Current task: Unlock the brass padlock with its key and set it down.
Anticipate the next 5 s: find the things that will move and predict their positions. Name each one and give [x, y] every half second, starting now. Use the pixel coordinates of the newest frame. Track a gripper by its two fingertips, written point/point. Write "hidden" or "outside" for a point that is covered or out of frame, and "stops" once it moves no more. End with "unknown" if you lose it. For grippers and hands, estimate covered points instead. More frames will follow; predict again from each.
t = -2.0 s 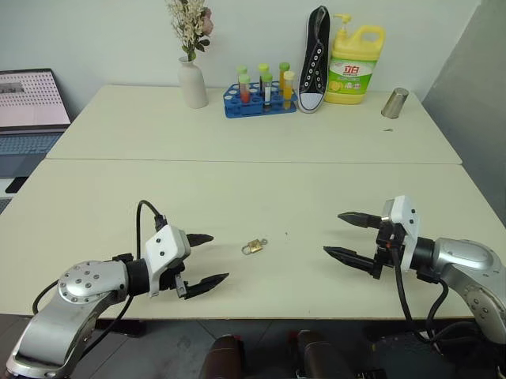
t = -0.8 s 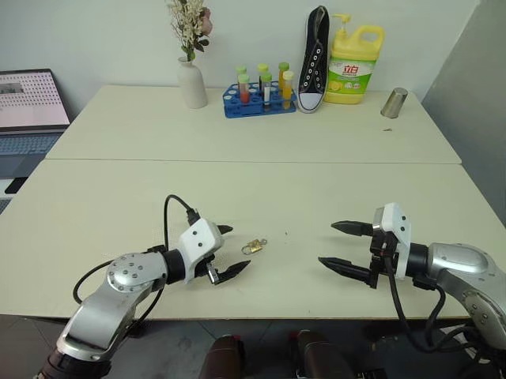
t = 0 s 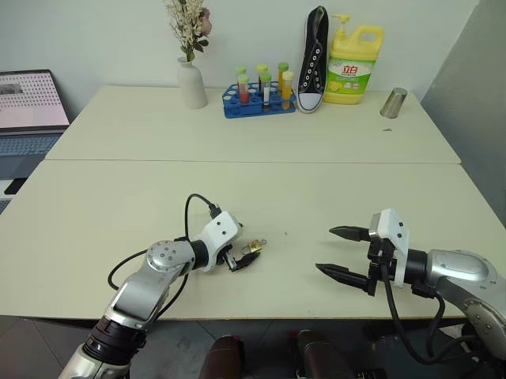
brass padlock: [252, 247] [252, 246] [262, 205] [268, 195] [269, 206] [270, 208] [271, 210] [274, 212] [270, 213] stops
small silver key: [263, 242] [262, 242] [273, 198] [281, 192] [283, 205] [283, 208] [285, 209] [287, 212] [284, 212] [281, 219] [281, 216]
left gripper: [243, 225]/[260, 253] [254, 239]/[260, 249] [266, 196]/[271, 208] [273, 185]/[275, 199] [275, 196]/[275, 211] [275, 199]/[274, 213] [277, 201]/[276, 215] [279, 204]/[277, 217] [276, 205]/[275, 217] [274, 210]/[274, 223] [274, 207]/[272, 222]
right gripper: [329, 231]/[315, 265] [330, 231]/[315, 265] [327, 224]/[312, 258] [317, 208]/[302, 242] [299, 196]/[287, 225] [286, 197]/[277, 216] [285, 205]/[281, 213] [286, 211]/[284, 215] [282, 211]/[281, 213] [293, 213]/[286, 227] [281, 206]/[270, 227]

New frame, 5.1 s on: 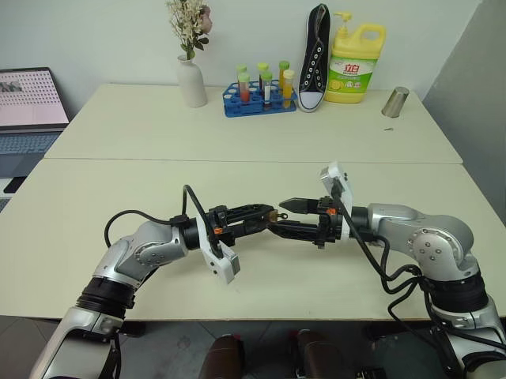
brass padlock: [269, 216] [267, 215] [267, 214] [277, 212] [283, 215] [282, 218] [281, 220] [282, 222] [283, 224] [285, 229] [283, 232]
small silver key: [281, 216] [280, 215] [280, 214] [293, 213] [299, 216] [298, 218] [298, 220] [298, 223] [298, 227] [300, 231] [297, 235]
left gripper: [274, 207]/[272, 222] [273, 207]/[271, 223] [270, 205]/[270, 227] [256, 189]/[263, 216] [254, 181]/[260, 190] [264, 197]/[268, 204] [274, 212]/[276, 218] [278, 220]/[280, 225] [277, 220]/[279, 224] [269, 224]/[271, 235] [251, 228]/[256, 272]
right gripper: [278, 205]/[266, 227] [271, 209]/[264, 224] [267, 211]/[264, 217] [282, 210]/[279, 217] [289, 213]/[287, 221] [289, 215]/[286, 223] [288, 217]/[285, 226] [289, 219]/[285, 229] [289, 223]/[286, 232] [290, 227]/[287, 236] [288, 231]/[285, 238]

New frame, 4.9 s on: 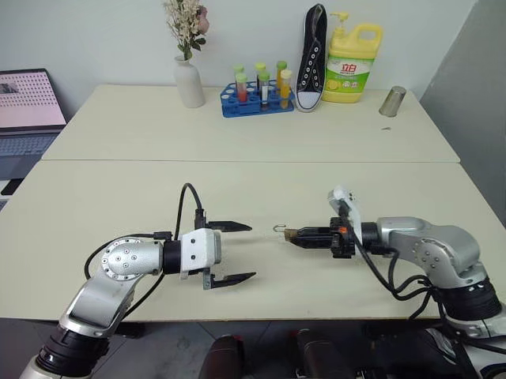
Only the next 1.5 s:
brass padlock: [286, 233] [285, 238] [289, 246] [290, 252]
small silver key: [301, 235] [299, 241] [302, 248] [302, 254]
left gripper: [252, 228]/[256, 273] [253, 232]/[258, 276] [255, 237]/[261, 280] [256, 241]/[262, 284]
right gripper: [292, 231]/[289, 239] [299, 235]/[294, 249] [312, 241]/[305, 261] [328, 246]/[319, 275]

